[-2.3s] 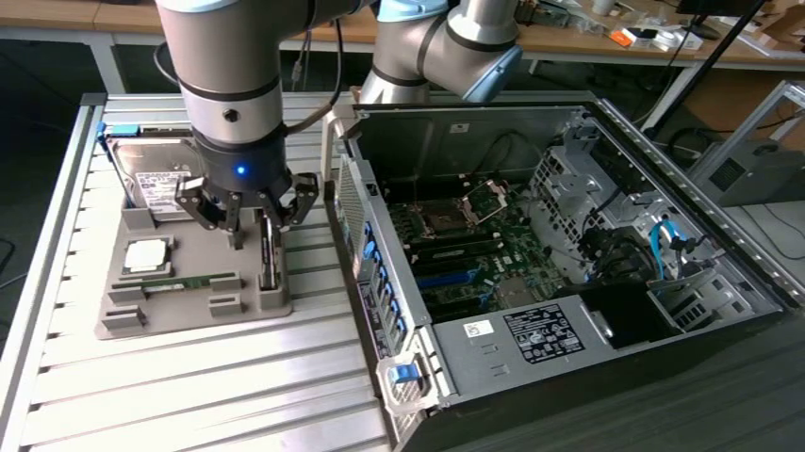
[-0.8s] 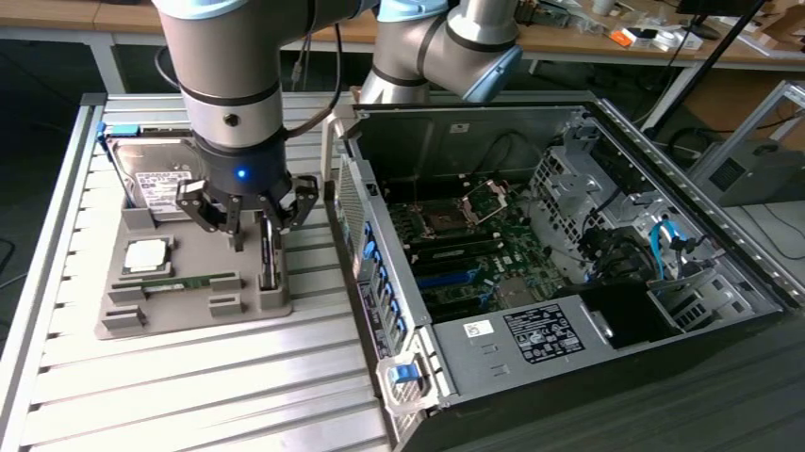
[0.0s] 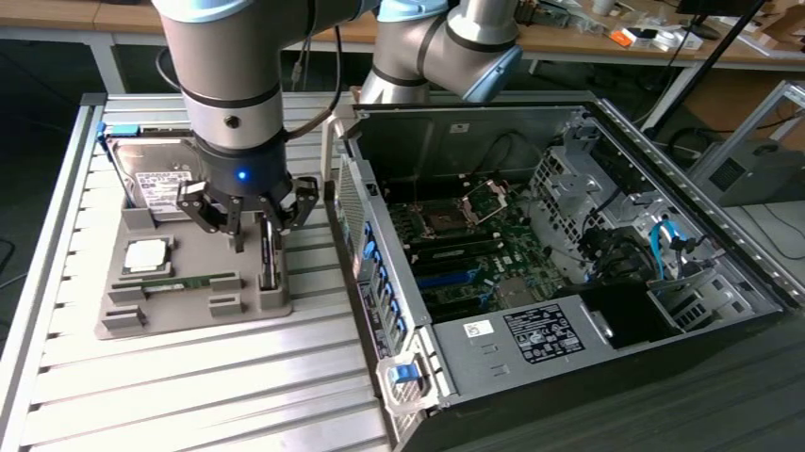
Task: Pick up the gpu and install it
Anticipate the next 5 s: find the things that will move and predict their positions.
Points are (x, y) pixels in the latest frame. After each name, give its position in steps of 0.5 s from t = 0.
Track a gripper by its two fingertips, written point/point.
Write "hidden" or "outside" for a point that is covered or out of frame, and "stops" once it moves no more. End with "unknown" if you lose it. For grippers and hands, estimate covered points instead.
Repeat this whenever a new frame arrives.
gripper: (275, 242)/(241, 244) (276, 242)/(242, 244) (276, 241)/(242, 243) (275, 239)/(241, 242) (276, 239)/(242, 241) (276, 239)/(243, 241) (277, 239)/(243, 241) (281, 238)/(248, 240) (286, 236)/(253, 238) (285, 227)/(253, 229) (284, 223)/(252, 225)

